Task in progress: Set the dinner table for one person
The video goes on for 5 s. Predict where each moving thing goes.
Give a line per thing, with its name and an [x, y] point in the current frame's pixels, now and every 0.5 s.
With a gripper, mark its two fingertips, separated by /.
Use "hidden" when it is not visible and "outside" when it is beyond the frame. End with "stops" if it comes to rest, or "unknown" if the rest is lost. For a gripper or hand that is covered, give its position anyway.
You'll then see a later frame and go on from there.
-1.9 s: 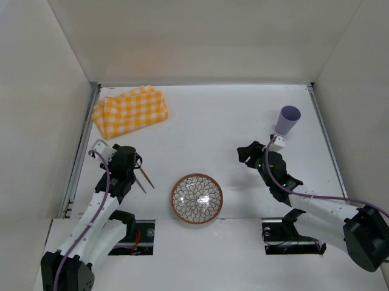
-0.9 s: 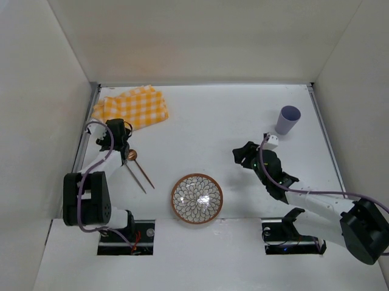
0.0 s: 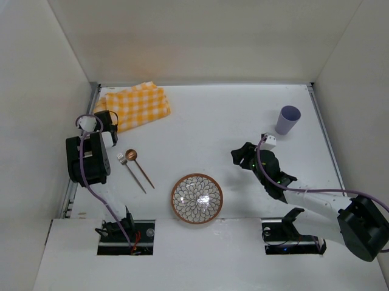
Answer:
yellow checkered cloth: [132, 109] [159, 99] [188, 105] [197, 108] [197, 109] [199, 109] [200, 109] [205, 111] [205, 113] [202, 112] [200, 111]
robot's left gripper: [111, 132]/[112, 129] [167, 120]/[168, 119] [207, 132]/[214, 127] [179, 116]/[185, 108] [178, 121]/[184, 114] [180, 118]/[186, 111] [184, 116]/[185, 114] [204, 99]/[206, 98] [201, 99]/[202, 98] [195, 101]/[196, 100] [199, 99]/[199, 97]
robot's right gripper: [232, 151]/[241, 153] [234, 150]/[243, 152] [237, 146]/[247, 149] [237, 146]/[247, 149] [237, 147]/[246, 150] [236, 147]/[246, 150] [236, 147]/[246, 150] [220, 148]/[233, 152] [193, 142]/[205, 147] [184, 137]/[194, 143] [187, 141]/[196, 148]

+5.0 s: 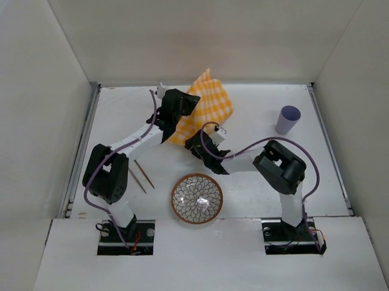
yellow checkered cloth: [200, 111] [203, 110] [202, 107] [207, 108] [211, 105] [198, 140] [198, 148] [199, 142] [201, 126] stops
robot's left gripper: [199, 99]/[200, 97] [207, 101]/[207, 99] [200, 96]/[201, 95] [186, 91]/[187, 90] [178, 84]/[178, 82] [152, 152]/[152, 150] [154, 152]/[154, 151] [156, 155]/[156, 153] [166, 149]/[166, 146] [161, 142]/[164, 135] [165, 138]/[168, 133]
robot's right gripper: [187, 141]/[196, 148] [184, 141]/[196, 147] [182, 140]/[187, 143] [207, 133]/[207, 133] [234, 91]/[234, 91] [219, 152]/[234, 147] [240, 165]/[254, 171] [240, 156]/[241, 156] [246, 126]/[251, 129] [246, 125]/[253, 129] [231, 140]/[232, 140]

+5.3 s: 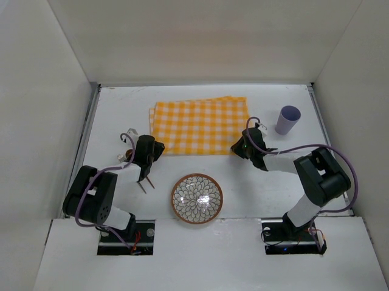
flower-patterned plate: [197, 198] [197, 198] [197, 198] [197, 198] [197, 189] [196, 173] [188, 131] [191, 130] stops
robot's left gripper: [159, 148]/[162, 144] [157, 154]/[160, 149] [154, 148]/[158, 143] [163, 144]/[167, 142] [159, 149]/[165, 147] [149, 147]/[155, 143] [149, 150]/[155, 146] [149, 150]/[155, 146] [150, 151]/[156, 147] [155, 153]/[161, 149] [155, 153]/[162, 149]
robot's right gripper: [232, 147]/[233, 148] [236, 151]/[236, 151] [229, 151]/[238, 155] [216, 186]/[228, 184] [210, 196]/[213, 196] [216, 178]/[217, 178] [207, 126]/[207, 126] [207, 130]/[208, 131] [217, 123]/[223, 126] [294, 108]/[301, 115] [296, 118]/[302, 124]

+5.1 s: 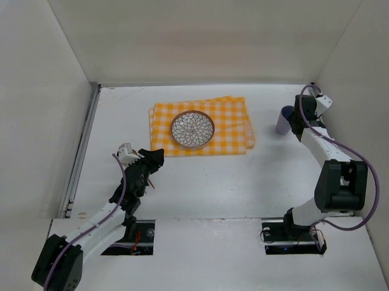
purple cup: [288, 119] [264, 107] [240, 97] [233, 101] stops
copper spoon: [139, 167] [139, 167] [139, 167] [139, 167] [139, 167] [139, 167] [139, 167] [139, 167] [140, 167] [140, 167] [177, 155]
robot's left gripper: [155, 153]/[162, 149] [155, 154]/[162, 150] [155, 154]/[162, 150] [154, 154]/[161, 149] [153, 154]/[160, 149] [151, 155]/[156, 151] [142, 154]/[147, 149] [140, 170]/[146, 166] [142, 173]/[146, 170] [142, 171]/[144, 169] [163, 145]/[165, 144]
robot's right gripper: [296, 118]/[301, 123] [297, 115]/[297, 115] [250, 95]/[250, 95] [244, 97]/[244, 97] [240, 98]/[245, 99] [244, 91]/[255, 95] [240, 130]/[241, 130] [229, 141]/[232, 141] [227, 139]/[230, 140] [232, 136]/[238, 137] [242, 134]/[252, 138]

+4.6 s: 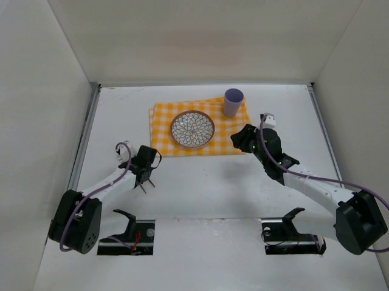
copper spoon: [140, 167] [185, 152] [213, 149] [219, 152] [219, 152] [216, 155] [222, 153] [223, 135] [222, 129] [220, 131] [220, 132]
robot's left gripper: [141, 171]/[143, 170] [177, 139]/[179, 139] [218, 132]/[220, 132] [208, 149]/[214, 147] [217, 155]/[222, 152] [218, 154]/[220, 153] [218, 157]/[220, 157] [224, 134]/[226, 133] [222, 128]/[224, 128] [220, 132]/[223, 132] [215, 130]/[222, 129]
robot's right gripper: [232, 136]/[239, 137] [249, 132]/[258, 137] [253, 133]/[261, 138] [250, 136]/[258, 141] stops

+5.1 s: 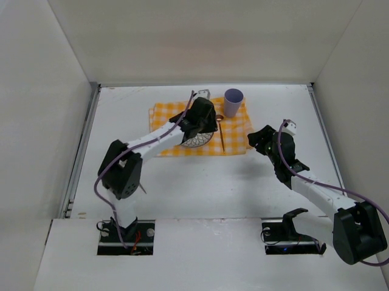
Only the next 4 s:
silver fork: [131, 172] [131, 172] [131, 172] [133, 171] [154, 140] [162, 132] stops
robot's left gripper: [209, 127]/[216, 126] [138, 162]/[144, 157] [131, 177]/[136, 172] [132, 172]/[134, 171] [156, 138]/[158, 137] [163, 132]/[165, 132] [160, 132]/[163, 132] [157, 126]/[165, 123] [126, 166]/[133, 158]

